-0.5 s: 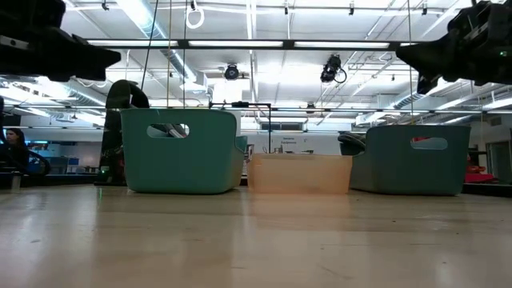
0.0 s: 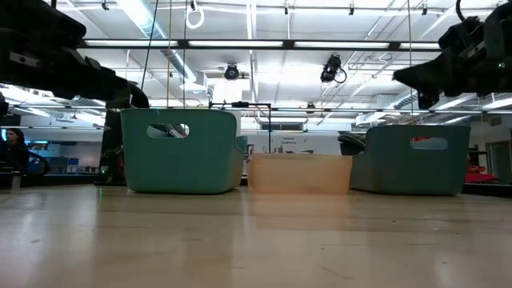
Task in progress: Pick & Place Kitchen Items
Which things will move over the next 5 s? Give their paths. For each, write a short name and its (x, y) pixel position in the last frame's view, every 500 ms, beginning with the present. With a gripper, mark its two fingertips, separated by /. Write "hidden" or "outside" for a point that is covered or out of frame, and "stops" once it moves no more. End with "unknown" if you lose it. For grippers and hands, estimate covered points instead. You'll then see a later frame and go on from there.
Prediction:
robot's left gripper: (122, 84)/(122, 84) (128, 84)/(128, 84) (131, 77)/(131, 77) (127, 77)/(127, 77) (130, 80)/(129, 79) stops

